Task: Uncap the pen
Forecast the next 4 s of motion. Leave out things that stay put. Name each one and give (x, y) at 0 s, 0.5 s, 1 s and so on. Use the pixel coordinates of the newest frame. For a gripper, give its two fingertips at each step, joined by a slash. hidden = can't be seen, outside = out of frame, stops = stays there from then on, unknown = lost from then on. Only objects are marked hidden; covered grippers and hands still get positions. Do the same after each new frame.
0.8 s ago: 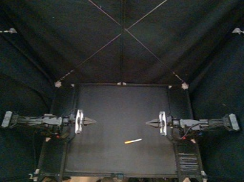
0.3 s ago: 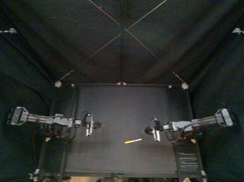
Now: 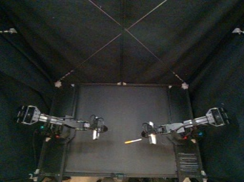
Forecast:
white pen body: (135, 141) (135, 141) (132, 137) (130, 132) (127, 129) (126, 128) (126, 128) (125, 127) (128, 127)
orange pen cap: (128, 142) (128, 142) (125, 137) (122, 132) (119, 129) (118, 127) (118, 127) (115, 127) (109, 126)
robot's left gripper: (108, 131)/(108, 131) (113, 130)/(112, 138) (113, 129)/(112, 138) (115, 124)/(115, 133) (116, 125)/(116, 134) (116, 123)/(117, 132) (117, 124)/(117, 129) (115, 124)/(115, 129) (109, 124)/(110, 129)
robot's right gripper: (143, 139)/(143, 139) (142, 146)/(141, 139) (142, 147)/(141, 140) (137, 140)/(137, 138) (131, 132)/(131, 129) (130, 131)/(130, 129) (130, 131)/(130, 129) (130, 131)/(130, 129) (132, 130)/(132, 128)

